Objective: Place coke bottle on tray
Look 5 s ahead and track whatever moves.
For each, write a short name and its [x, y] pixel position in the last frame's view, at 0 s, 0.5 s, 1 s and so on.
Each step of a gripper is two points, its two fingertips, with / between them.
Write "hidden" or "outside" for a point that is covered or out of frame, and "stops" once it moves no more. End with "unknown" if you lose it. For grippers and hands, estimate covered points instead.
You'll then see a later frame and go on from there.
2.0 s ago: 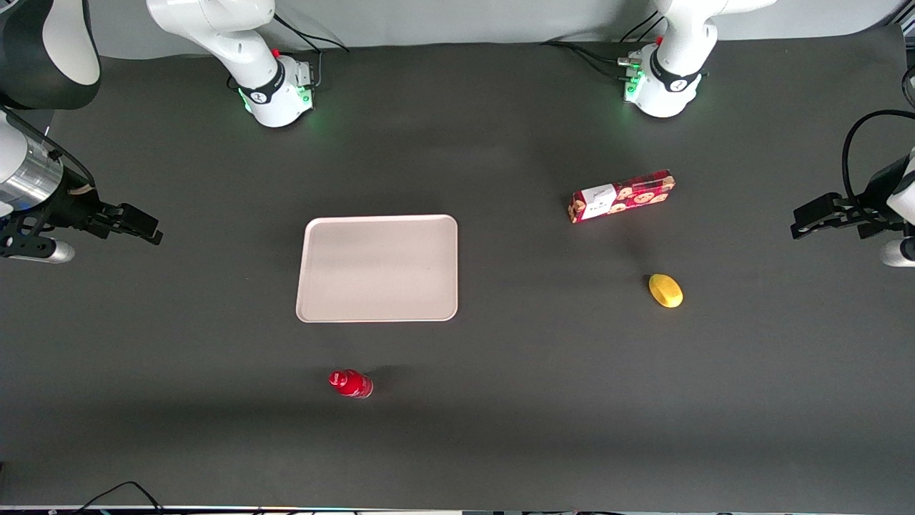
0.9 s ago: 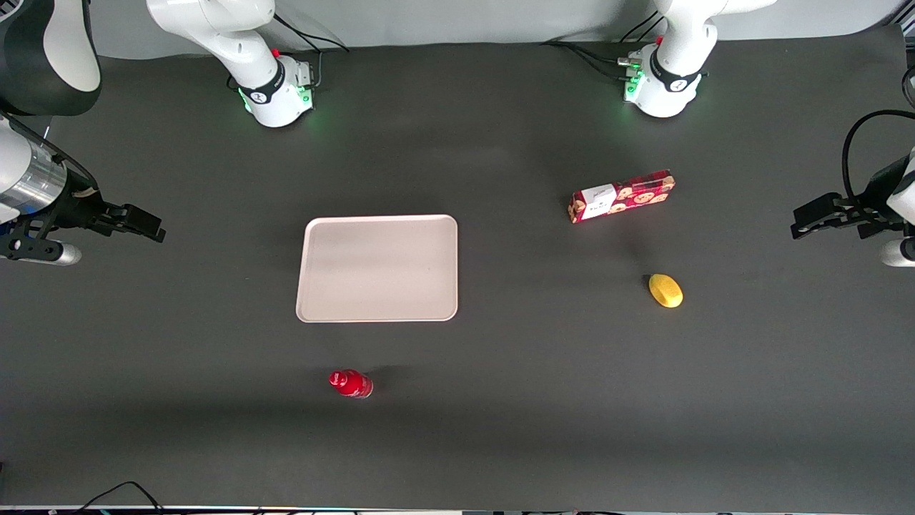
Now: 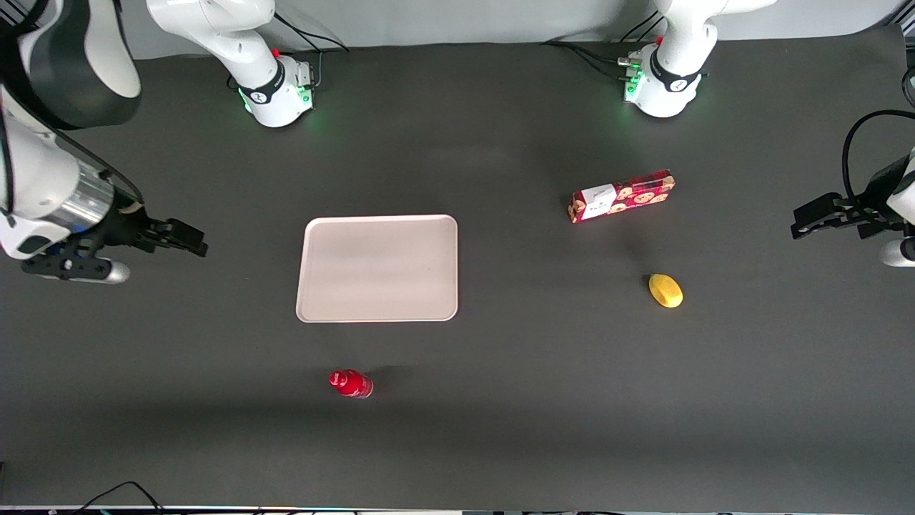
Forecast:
red coke bottle: [350, 383] [350, 383] [350, 383] [350, 383] [350, 383] [350, 383] [350, 383] [350, 383] [349, 384] [334, 378] [286, 339]
gripper: [157, 249]/[204, 252] [206, 293]/[255, 292] [250, 315]/[299, 313] [279, 342]/[326, 340] [304, 368]/[350, 364] [314, 383]/[358, 379] [316, 385]/[359, 380] [323, 386]/[356, 382] [331, 386]/[351, 384] [313, 378]/[333, 377] [260, 341]/[284, 341]

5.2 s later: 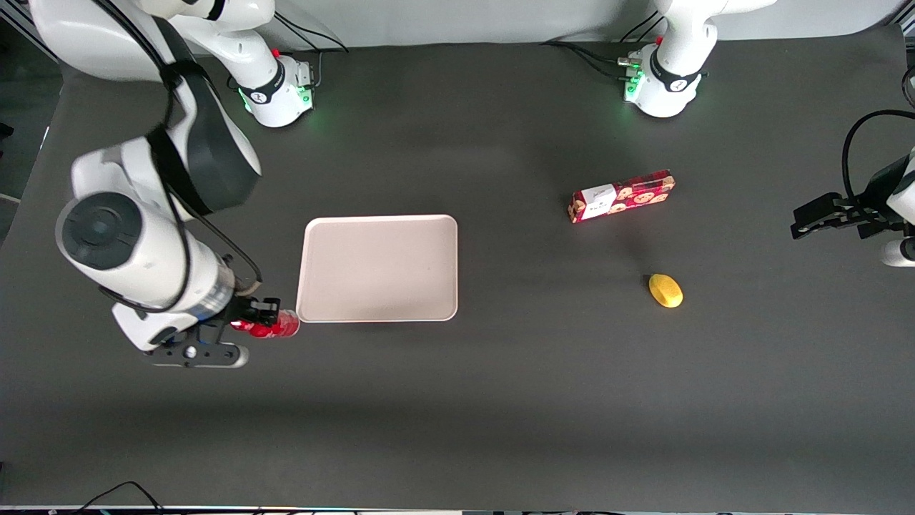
red coke bottle: [267, 325] [265, 312] [280, 289] [295, 266] [310, 269] [322, 270] stops
gripper: [245, 322]/[270, 323] [242, 310]/[266, 312] [268, 283]/[288, 286] [277, 257]/[295, 261] [292, 261]/[309, 266] [303, 261]/[319, 267] [292, 257]/[326, 269] [267, 260]/[305, 274] [173, 272]/[215, 284] [114, 254]/[156, 262] [95, 223]/[142, 226]

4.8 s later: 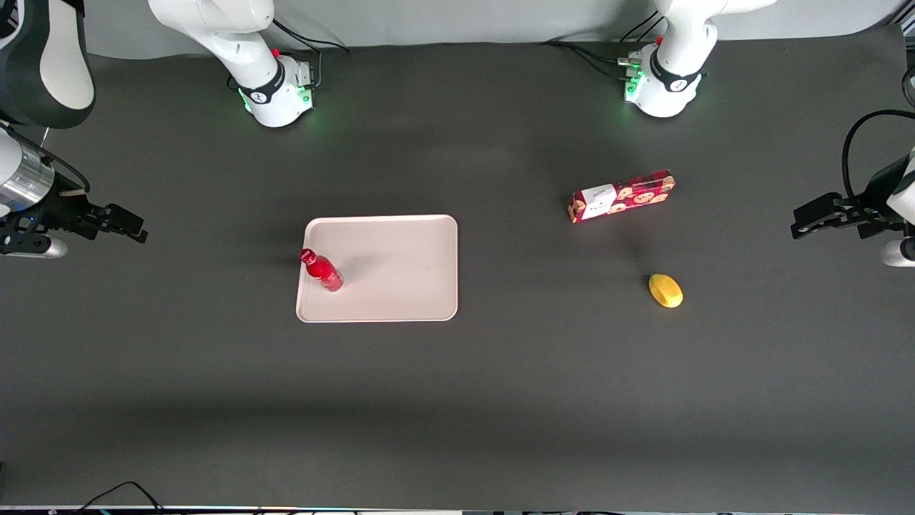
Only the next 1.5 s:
gripper: [99, 236]/[145, 239] [97, 218]/[145, 219] [105, 234]/[153, 232] [111, 247]/[162, 245]

